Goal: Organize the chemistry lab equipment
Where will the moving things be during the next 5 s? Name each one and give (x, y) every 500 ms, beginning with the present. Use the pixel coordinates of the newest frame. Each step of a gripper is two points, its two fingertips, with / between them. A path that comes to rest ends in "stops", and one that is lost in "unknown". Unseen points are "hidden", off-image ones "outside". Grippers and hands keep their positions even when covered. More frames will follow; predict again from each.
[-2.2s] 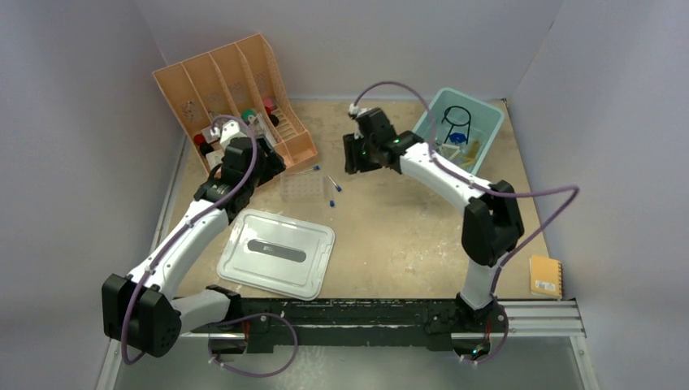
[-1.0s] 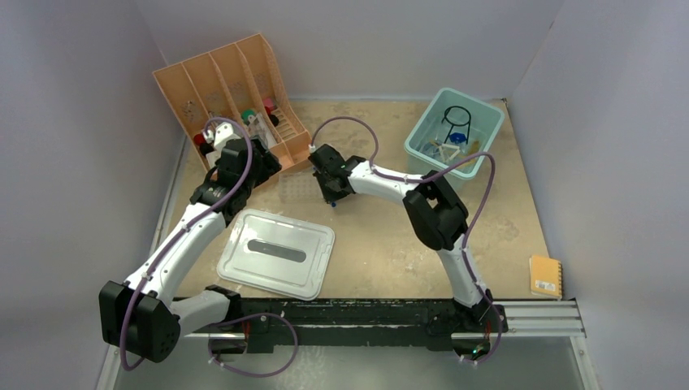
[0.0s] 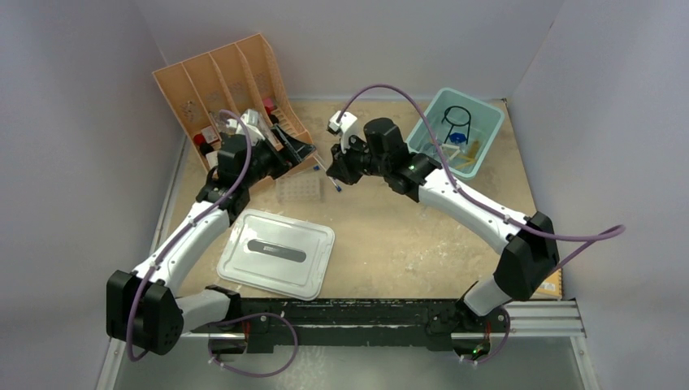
blue-capped test tube: (322, 164) (326, 164) (328, 164) (332, 144) (327, 122) (322, 116) (328, 131) (337, 154) (325, 168) (324, 180) (333, 189)
clear plastic test tube rack: (299, 189) (299, 189) (299, 189) (299, 189) (299, 189) (299, 189) (299, 189) (299, 189) (299, 189) (304, 192) (314, 198)
robot's left gripper: (296, 158)/(313, 146) (317, 155)/(323, 151) (321, 156)/(322, 155) (319, 135)/(320, 134) (312, 111)/(312, 109) (311, 109)/(310, 107) (304, 129)/(310, 113) (246, 159)/(268, 147) (239, 168)/(261, 156) stops
robot's right gripper: (327, 171)/(329, 170) (333, 167)/(334, 165) (332, 171)/(333, 169) (332, 145)/(352, 138) (325, 112)/(334, 122) (328, 113)/(329, 116) (329, 124)/(330, 125) (333, 153)/(336, 153) (318, 170)/(321, 169) (315, 166)/(318, 165) (320, 175)/(322, 174)

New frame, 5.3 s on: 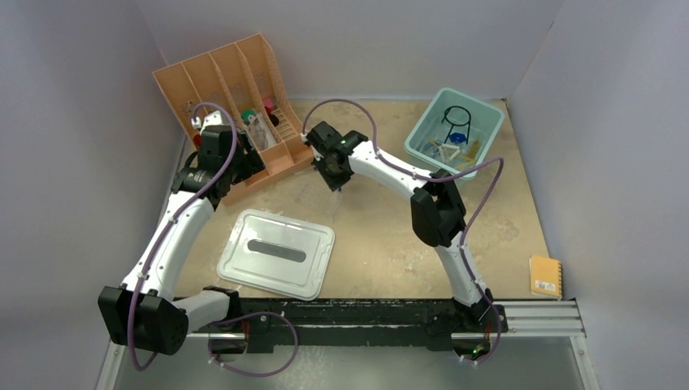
blue-capped test tube: (338, 195) (367, 196) (390, 197) stops
blue-capped test tube: hidden hidden (339, 179) (339, 179) (339, 179) (339, 179) (339, 179) (339, 179) (338, 178) (337, 177) (337, 143)
clear plastic test tube rack: (320, 201) (348, 206) (372, 208) stops
robot's left gripper: (237, 172)/(260, 161) (238, 172)/(261, 162) (240, 173)/(262, 162) (240, 178)/(263, 167) (241, 179)/(263, 168) (242, 179)/(264, 168) (244, 180)/(267, 168) (248, 176)/(271, 164) (249, 176)/(272, 164) (254, 173)/(277, 161) (290, 158)/(307, 144)
robot's right gripper: (335, 189)/(337, 187) (363, 203)/(365, 202) (390, 192)/(392, 191) (388, 187)/(390, 186) (390, 187)/(392, 187) (385, 188)/(400, 184) (368, 157)/(386, 151) (336, 184)/(344, 178) (338, 183)/(345, 178) (342, 180)/(343, 180) (340, 148)/(340, 148)

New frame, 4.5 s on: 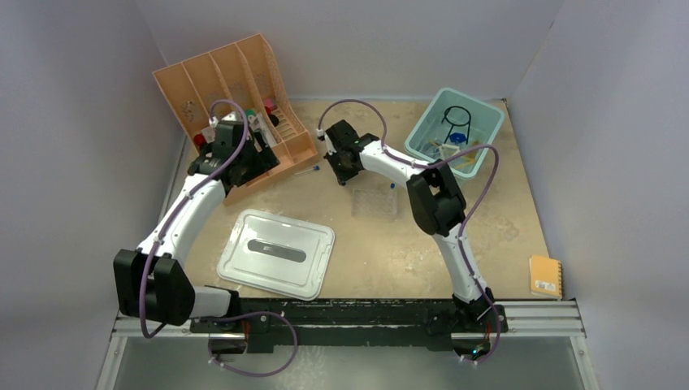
blue-capped test tube: (337, 177) (337, 143) (336, 141) (337, 144) (338, 146) (339, 142) (337, 129) (335, 115) (334, 116) (334, 117) (340, 122)
robot's left gripper: (255, 173)/(278, 161) (292, 156)/(309, 143) (314, 139)/(325, 128) (314, 128)/(325, 117) (334, 143)/(339, 140) (335, 142)/(337, 141) (337, 114)/(338, 112) (331, 112)/(332, 109) (330, 111)/(330, 109) (330, 112)/(330, 109) (329, 122)/(332, 112)
robot's right gripper: (342, 180)/(342, 180) (340, 146)/(340, 145) (338, 146)/(338, 146) (339, 151)/(339, 151) (339, 153)/(339, 153) (339, 157)/(343, 150) (343, 130)/(362, 122) (342, 119)/(349, 126) (340, 112)/(340, 114) (337, 117)/(337, 119) (338, 123)/(338, 124)

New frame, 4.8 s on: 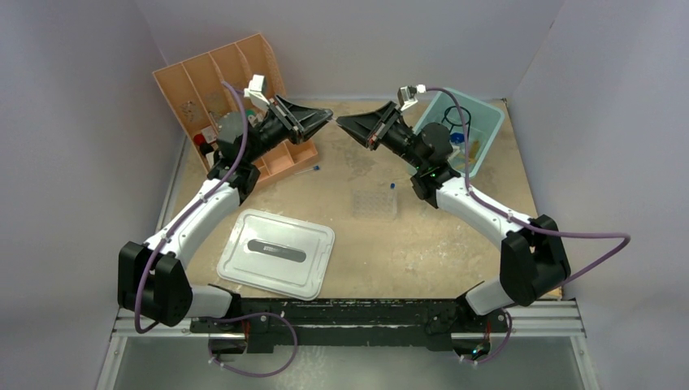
blue-capped test tube: (335, 117) (350, 129) (375, 165) (389, 189) (389, 193) (390, 197) stops
robot's left gripper: (330, 113)/(331, 111) (312, 140)/(325, 127) (280, 156)/(302, 148) (278, 162)/(302, 156) (279, 164)/(303, 160) stops
robot's right gripper: (337, 120)/(337, 121) (364, 134)/(365, 136) (391, 173)/(393, 173) (393, 190)/(396, 189) (391, 186)/(394, 186) (391, 191)/(393, 191) (389, 192)/(394, 192) (388, 191)/(393, 191) (391, 192)/(396, 192) (388, 189)/(398, 189) (391, 178)/(398, 178)

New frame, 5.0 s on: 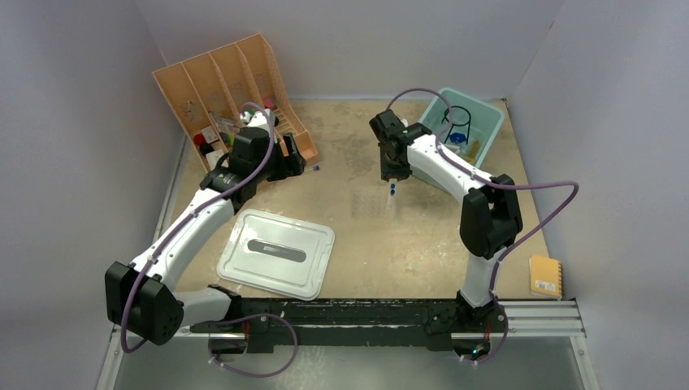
blue-capped test tube: (308, 171) (308, 171) (308, 171) (308, 171) (308, 171) (308, 171) (306, 172) (306, 176) (310, 189) (327, 192) (324, 187)
robot's left gripper: (281, 166)/(305, 161) (281, 166)/(305, 162) (281, 167)/(305, 162) (281, 167)/(305, 162) (264, 171)/(288, 162) (257, 176)/(278, 163) (259, 175)/(281, 162) (260, 176)/(281, 163) (258, 178)/(279, 164) (265, 190)/(285, 173) (303, 184)/(315, 168)
robot's right gripper: (390, 179)/(398, 178) (391, 179)/(394, 179) (389, 184)/(391, 183) (386, 177)/(393, 176) (336, 164)/(351, 156) (312, 172)/(326, 162) (306, 173)/(316, 162) (308, 176)/(310, 172) (316, 192)/(317, 191) (332, 194)/(333, 193) (330, 188)/(331, 187)

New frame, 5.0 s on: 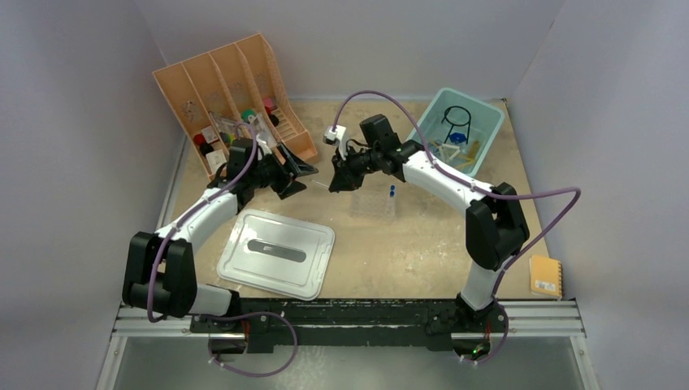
blue-capped test tube: (324, 186) (325, 185) (328, 173) (330, 151) (329, 128) (339, 138) (349, 148) (360, 160) (384, 204) stops
robot's left gripper: (306, 185)/(316, 170) (315, 179)/(317, 177) (317, 167)/(318, 164) (318, 130)/(318, 128) (317, 126)/(317, 123) (318, 127)/(317, 124) (318, 133)/(317, 123) (302, 159)/(312, 143) (282, 178)/(299, 166) stops
robot's right gripper: (330, 188)/(330, 187) (327, 187)/(328, 185) (341, 164)/(350, 161) (340, 127)/(345, 136) (339, 126)/(340, 131) (338, 130)/(339, 134) (337, 132)/(338, 133) (372, 163)/(374, 163) (388, 199)/(390, 199) stops

